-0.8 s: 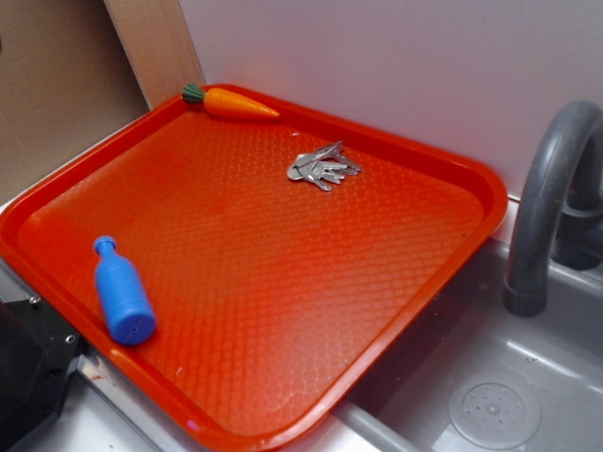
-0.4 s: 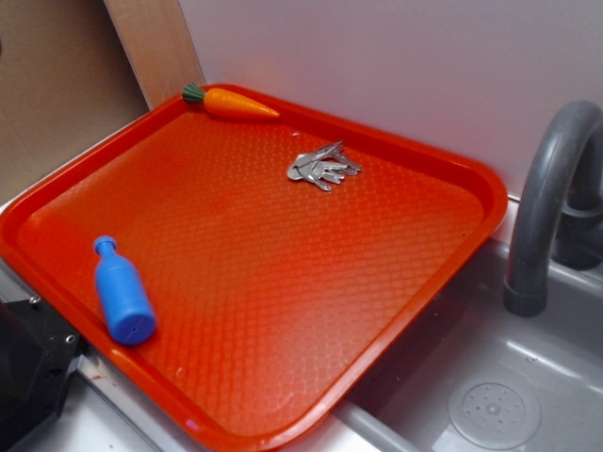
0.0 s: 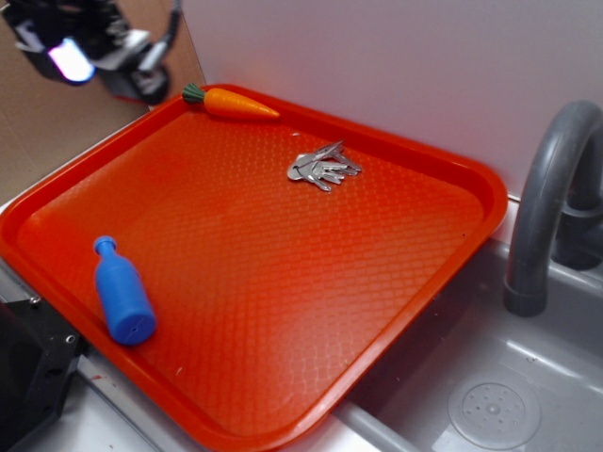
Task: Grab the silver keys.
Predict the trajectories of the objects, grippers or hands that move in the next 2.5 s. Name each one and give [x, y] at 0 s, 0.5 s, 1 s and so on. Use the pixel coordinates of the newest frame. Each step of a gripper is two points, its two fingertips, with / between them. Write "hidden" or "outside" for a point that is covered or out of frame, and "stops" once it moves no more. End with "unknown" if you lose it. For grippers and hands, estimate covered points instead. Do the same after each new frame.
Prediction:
robot's right gripper: [96, 79]/[149, 94] [279, 131]/[331, 170] [332, 113]/[377, 151] [322, 135]/[364, 174] [317, 139]/[345, 165] [326, 153]/[338, 164]

